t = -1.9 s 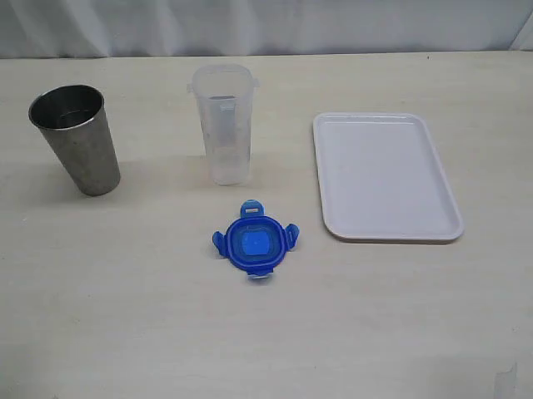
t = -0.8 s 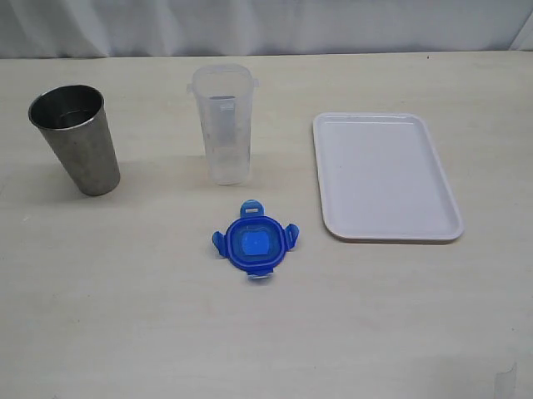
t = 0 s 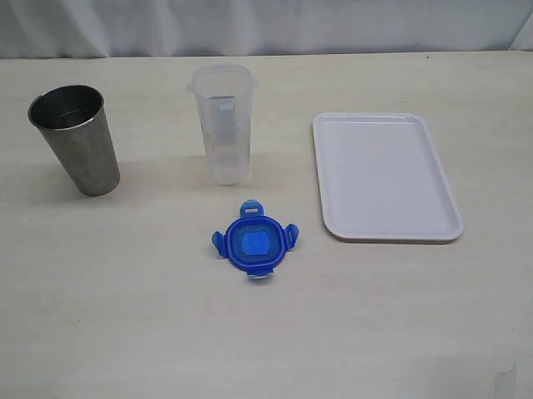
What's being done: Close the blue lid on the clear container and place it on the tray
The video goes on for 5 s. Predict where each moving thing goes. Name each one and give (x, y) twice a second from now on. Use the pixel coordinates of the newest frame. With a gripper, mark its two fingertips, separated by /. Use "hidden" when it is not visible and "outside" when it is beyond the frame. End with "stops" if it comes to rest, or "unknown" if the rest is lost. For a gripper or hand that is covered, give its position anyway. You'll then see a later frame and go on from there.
robot's left gripper: outside outside outside/(71, 133) (9, 126)/(83, 139) (17, 112)/(90, 130) (33, 144)/(101, 158) (44, 135)/(108, 149) (46, 125)/(110, 139) (53, 123)/(115, 136) (54, 121)/(116, 133) (56, 118)/(116, 130)

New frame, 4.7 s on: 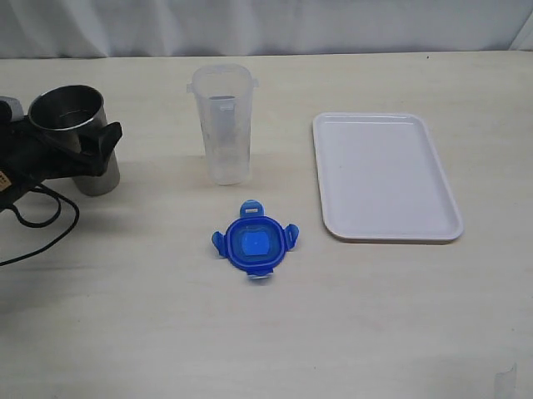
stainless steel cup: (77, 137) (77, 137) (77, 137) (77, 137) (83, 140) (96, 142) (106, 83) (132, 49) (171, 39) (178, 38) (184, 39)
robot's left gripper: (55, 117)/(116, 129) (56, 118)/(116, 130) (57, 117)/(117, 128) (58, 117)/(118, 128) (74, 120)/(120, 132) (89, 120)/(132, 136) (100, 59)/(140, 72) (134, 23)/(172, 40) (169, 7)/(206, 35) outside/(215, 34) outside/(223, 23)

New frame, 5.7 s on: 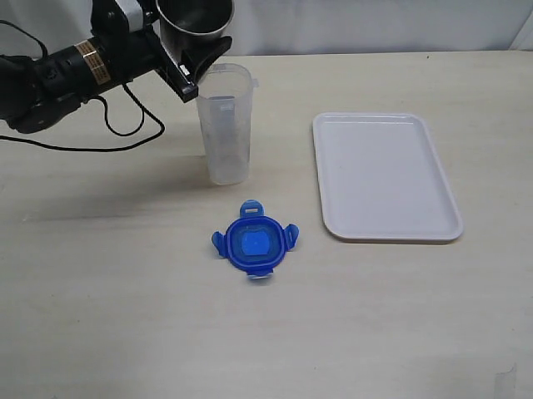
stainless steel cup: (192, 39) (186, 35) (181, 31) stops
robot's left gripper: outside/(230, 38) outside/(230, 38) outside/(219, 30) outside/(218, 32) outside/(217, 35) outside/(216, 40) outside/(217, 47) outside/(215, 54) stops

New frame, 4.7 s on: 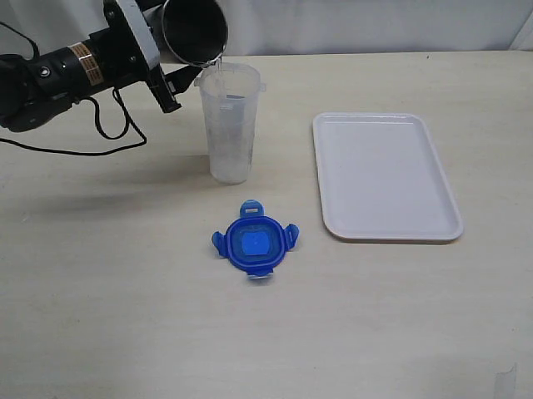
stainless steel cup: (177, 33) (180, 36) (178, 32) (177, 30) (177, 30) (176, 31) (175, 32) (160, 32) (134, 32) (109, 32) (105, 47)
robot's left gripper: outside/(213, 54) outside/(213, 51) outside/(213, 43) outside/(213, 42) outside/(212, 47) outside/(212, 52) outside/(211, 52) outside/(211, 52) outside/(210, 36) outside/(147, 3) (82, 29)/(127, 28)

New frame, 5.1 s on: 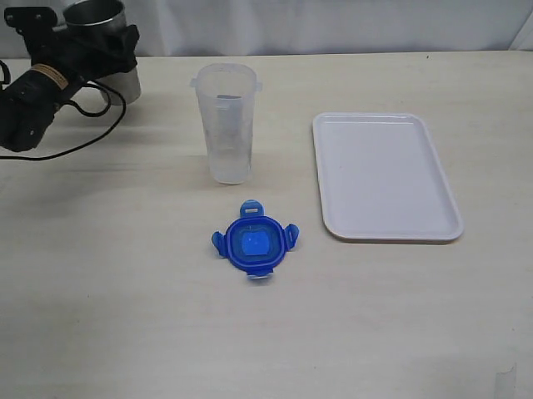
stainless steel cup: (104, 50) (117, 67) stops
robot's left gripper: (92, 27)/(135, 30) (106, 45)/(146, 49) (105, 44)/(147, 50) (108, 45)/(149, 52) (108, 46)/(149, 53) (108, 46)/(149, 53) (111, 47)/(151, 55) (107, 57)/(157, 65) (112, 62)/(161, 73) (112, 69)/(160, 83) (91, 84)/(141, 97)

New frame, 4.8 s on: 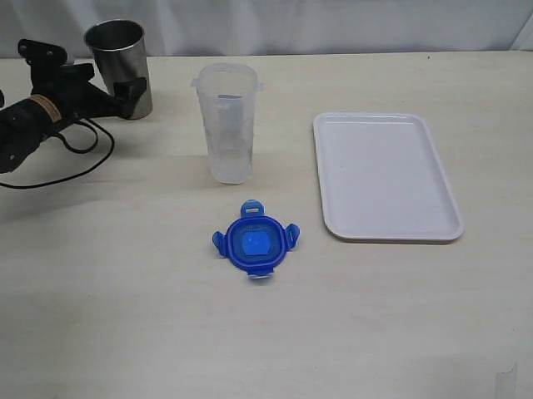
robot's left gripper: (95, 70)/(144, 83) (85, 92)/(136, 106) (29, 67)/(94, 86) outside/(9, 128) outside/(66, 172) (143, 206)/(205, 205) (183, 207)/(228, 205) (180, 225)/(225, 219) (201, 246)/(228, 241) (214, 243)/(242, 239) (212, 249)/(239, 244)

